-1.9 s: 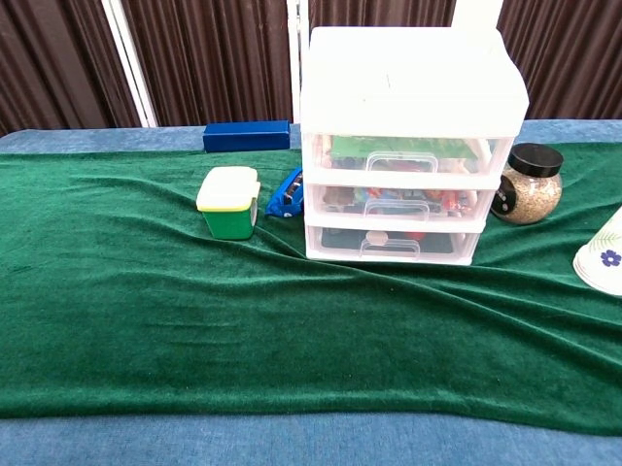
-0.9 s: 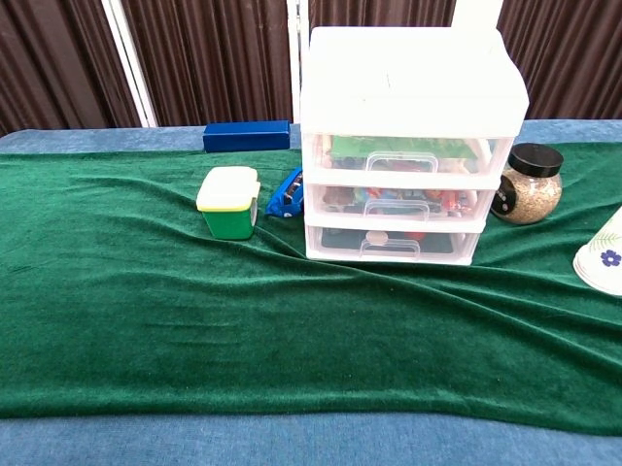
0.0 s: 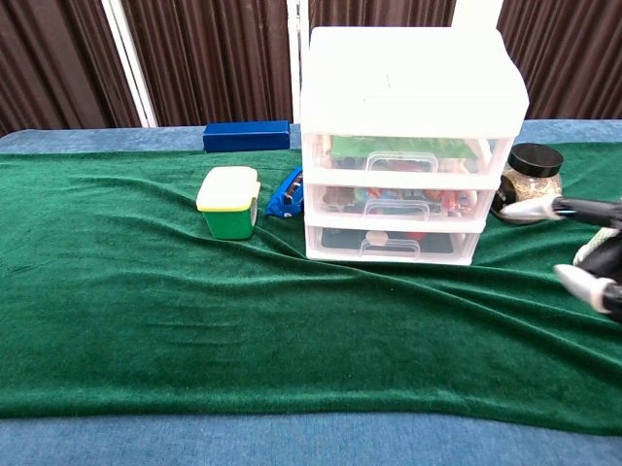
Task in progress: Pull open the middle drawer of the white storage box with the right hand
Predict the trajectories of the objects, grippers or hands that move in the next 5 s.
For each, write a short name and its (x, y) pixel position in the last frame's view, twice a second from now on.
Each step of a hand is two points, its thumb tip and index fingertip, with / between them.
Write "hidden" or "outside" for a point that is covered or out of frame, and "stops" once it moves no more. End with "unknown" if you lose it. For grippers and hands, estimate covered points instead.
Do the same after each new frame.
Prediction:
right robot hand: (557, 269)/(502, 212) (460, 252)/(431, 214) (407, 252)/(391, 217) (390, 251)/(378, 218) (378, 250)/(368, 219) (372, 244)/(363, 215) (382, 242)/(372, 213) (381, 247)/(376, 216) (374, 244)/(363, 220) (379, 247)/(364, 225) (384, 247)/(358, 228)

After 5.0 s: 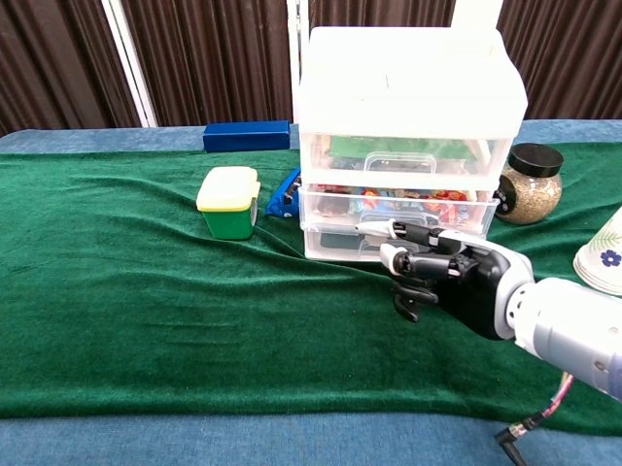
clear plastic drawer with snacks and toys: (395, 200) (395, 200) (395, 200) (395, 200) (394, 202) (394, 209) (400, 222) (409, 232) (413, 237) (416, 243) (417, 246)
right robot hand: (384, 247)/(358, 228) (404, 239)/(375, 213) (424, 223)/(388, 185) (436, 225)/(405, 188) (439, 233)/(412, 200) (440, 236)/(416, 219) (451, 244)/(426, 238) (469, 258)/(442, 251) (479, 264)/(453, 256) (488, 264)/(462, 259) (497, 259)/(462, 234)

